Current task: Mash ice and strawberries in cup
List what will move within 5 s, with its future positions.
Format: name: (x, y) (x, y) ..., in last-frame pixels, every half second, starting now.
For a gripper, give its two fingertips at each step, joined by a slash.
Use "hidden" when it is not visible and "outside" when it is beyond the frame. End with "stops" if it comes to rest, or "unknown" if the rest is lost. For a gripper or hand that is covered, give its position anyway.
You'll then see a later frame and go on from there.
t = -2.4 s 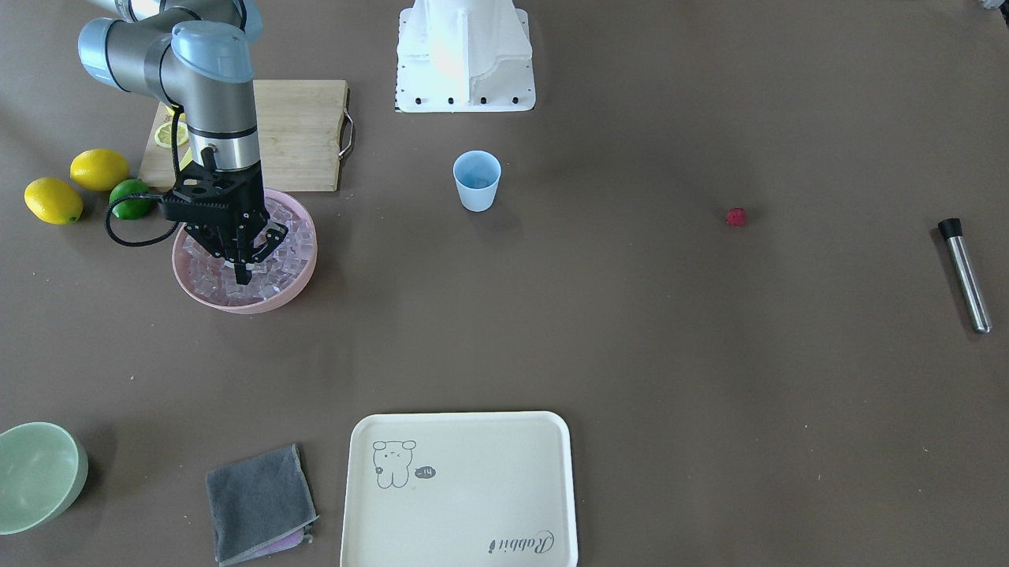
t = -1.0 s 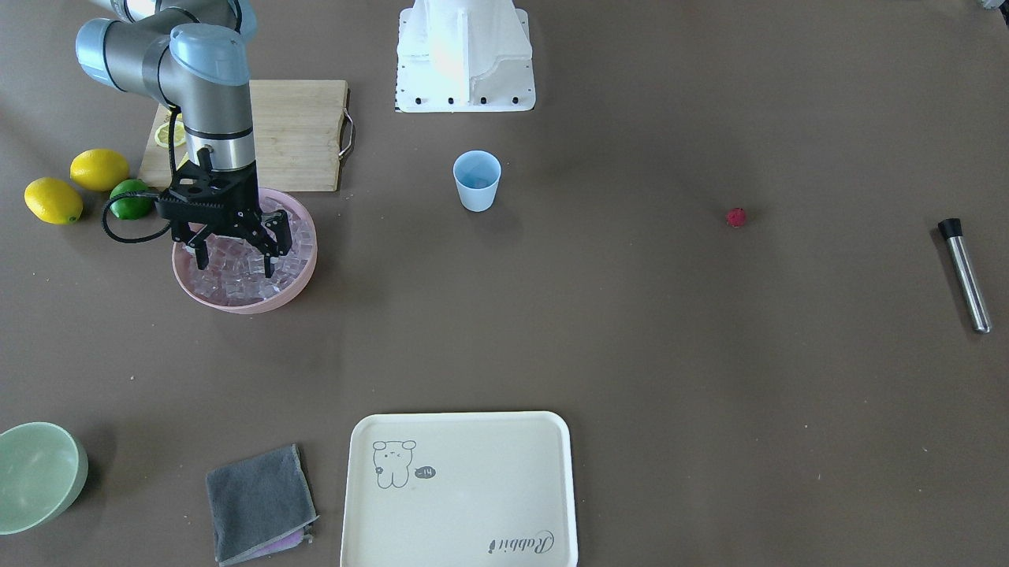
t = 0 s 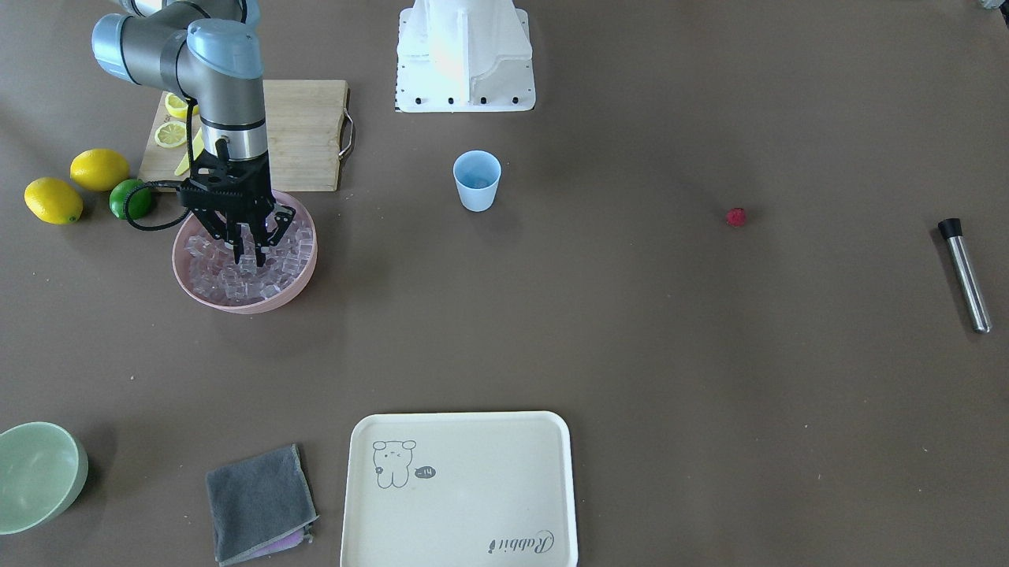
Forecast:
clear ice cube: (248, 260) (246, 251) (273, 238) (336, 218) (400, 197) (421, 188) (443, 179) (461, 171) (465, 166) (470, 161) hidden
robot's right gripper: (260, 263)/(241, 261) (259, 254)/(242, 252) (278, 240)/(260, 239) (346, 220)/(327, 222) (418, 190)/(400, 193) (446, 180)/(430, 184) (462, 177)/(446, 182) (466, 174)/(451, 178) (471, 168)/(456, 173) (477, 163)/(462, 168) (484, 161)/(466, 168)

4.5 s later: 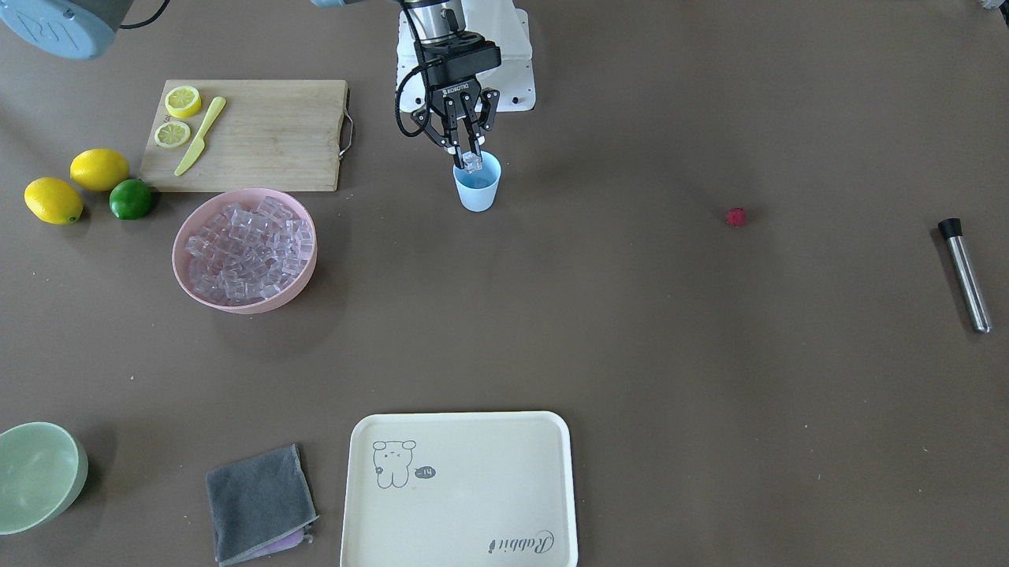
robot's left gripper: outside outside outside outside outside outside/(958, 271) (879, 300)/(815, 267) (805, 278)/(750, 250) (772, 259)/(722, 233) (768, 247)/(721, 221) (759, 238)/(715, 211)
robot's right gripper: (477, 163)/(462, 168) (485, 161)/(466, 169) (500, 153)/(452, 173) (488, 175)/(433, 197) (427, 221)/(362, 247) (281, 266)/(203, 291) (107, 287)/(23, 301) (25, 290)/outside outside outside outside

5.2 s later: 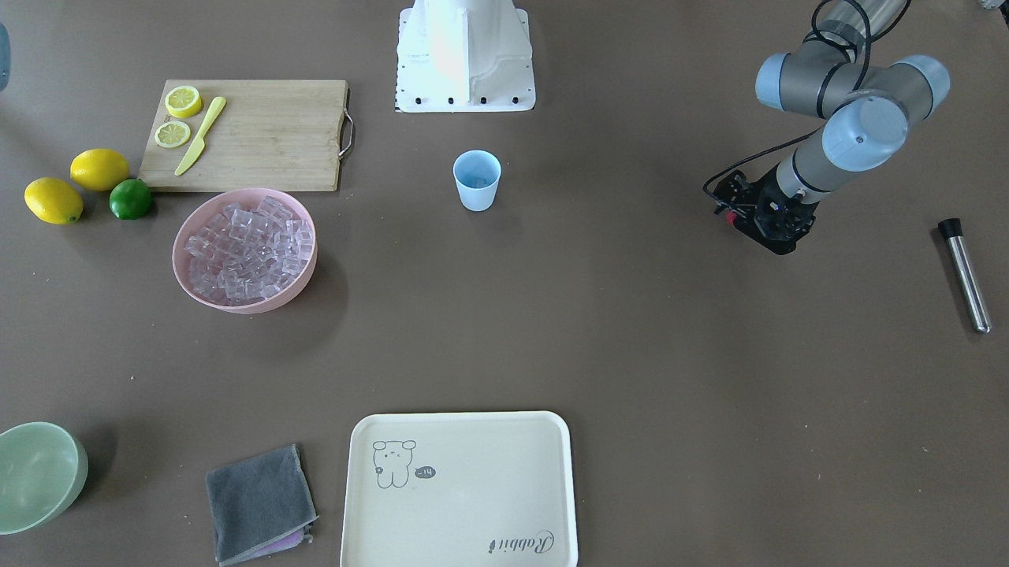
red strawberry: (735, 216) hidden hidden hidden hidden (739, 219) (728, 222) (709, 226) (690, 231) (643, 212) (588, 189)
robot's left gripper: (760, 236)/(718, 208) (753, 230)/(718, 206) (748, 227)/(715, 204) (747, 227)/(717, 206) (749, 227)/(721, 209) (743, 224)/(729, 214) (751, 214)/(736, 204) (730, 232)/(714, 220) (694, 243)/(678, 229) (652, 236)/(636, 220) (588, 203)/(575, 186)
robot's right gripper: outside outside outside outside outside outside outside outside outside (20, 295)/outside (21, 291)/outside

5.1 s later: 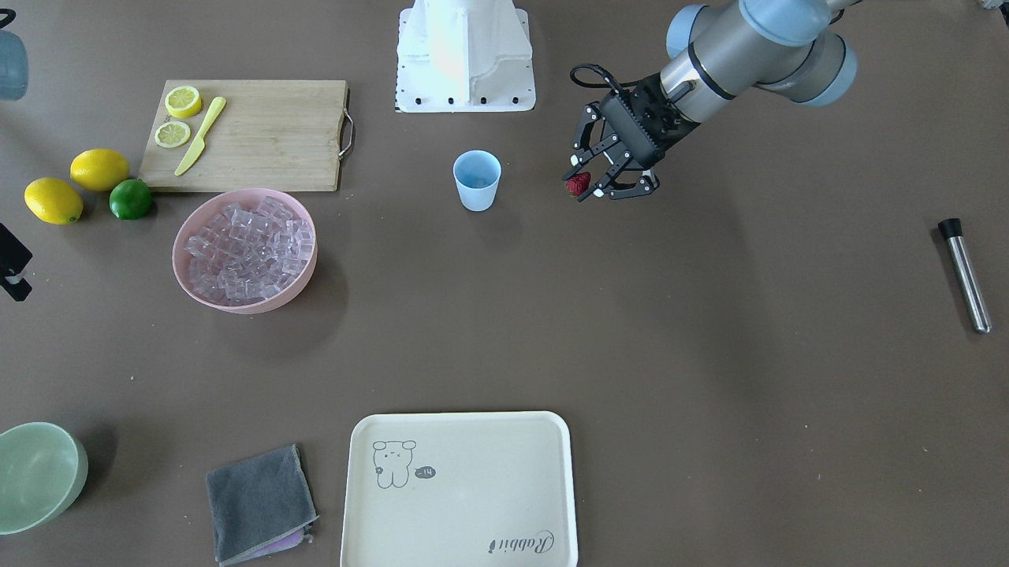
red strawberry: (579, 184) (512, 161) (489, 157) (476, 158) (474, 168) (472, 179) stops
robot's left gripper: (575, 197)/(563, 180) (508, 170)/(498, 153) (474, 162)/(465, 145) (474, 166)/(464, 150) (475, 171)/(465, 154) (485, 186)/(461, 148) (567, 242)/(528, 196) (822, 277)/(769, 239) outside/(992, 241) outside outside
robot's right gripper: (21, 291)/outside (13, 295)/outside (8, 295)/outside (7, 292)/outside (8, 291)/outside (8, 291)/outside (17, 287)/outside (84, 277)/(8, 287) (73, 272)/outside outside outside

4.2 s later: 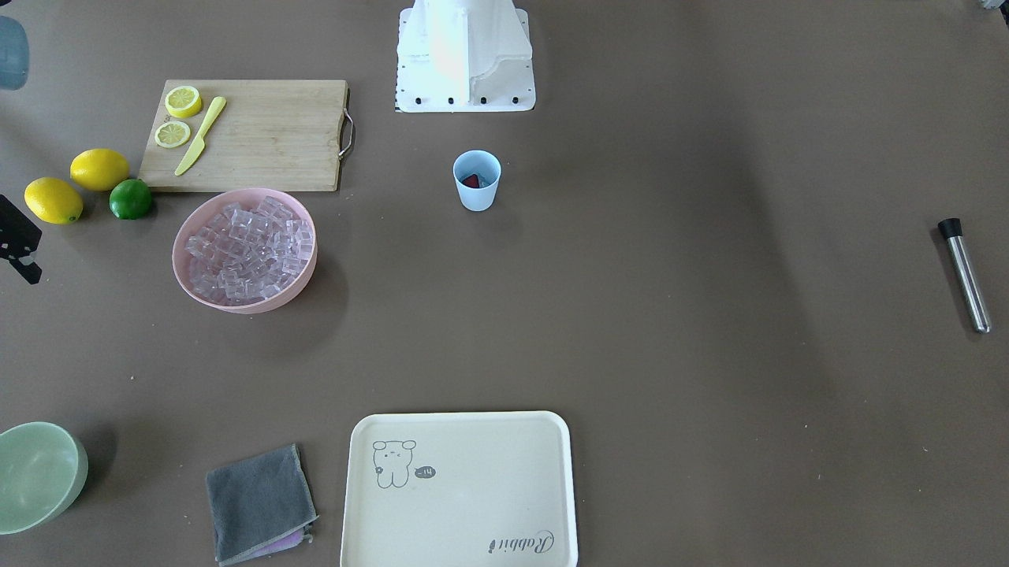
robot's left gripper: outside outside outside outside/(995, 314) outside/(984, 312) outside/(977, 311) outside/(972, 310) outside/(972, 310) outside/(965, 310) outside/(964, 308) (1002, 315)/(958, 310)
robot's right gripper: (34, 274)/outside outside outside outside outside outside outside outside outside outside outside

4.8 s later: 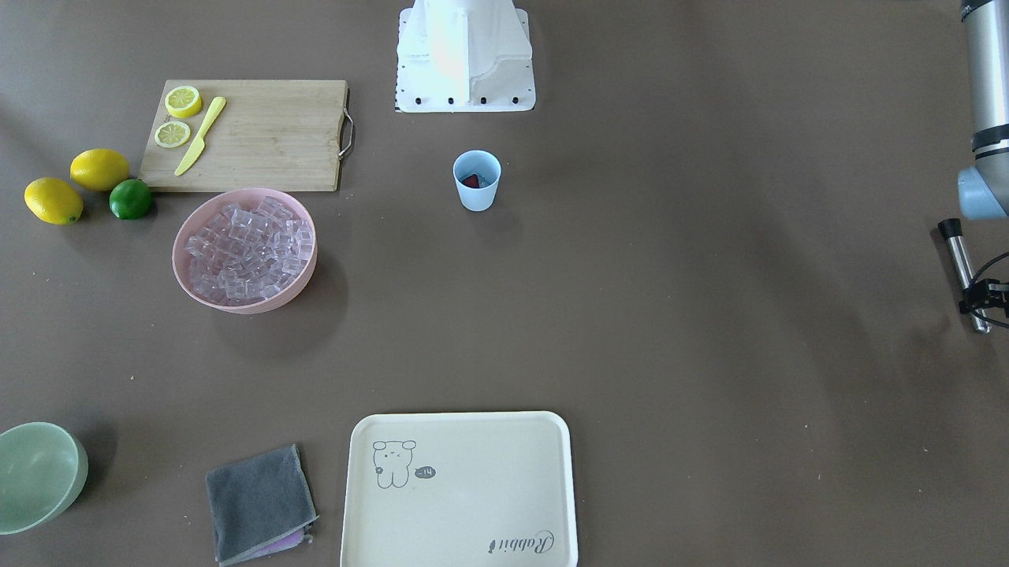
steel muddler with black tip: (965, 276) (963, 276) (962, 276) (960, 276) (980, 278) (1002, 280) (973, 304) (888, 287) (751, 228) (614, 169) (525, 137)
robot's left gripper: (1006, 314)/(962, 309) (992, 316)/(950, 312) (984, 315)/(947, 311) (979, 314)/(952, 311) (995, 324)/(977, 322) outside outside (895, 363)/(871, 348) (696, 301)/(678, 280) (559, 194)/(549, 170) (503, 125)/(498, 100)

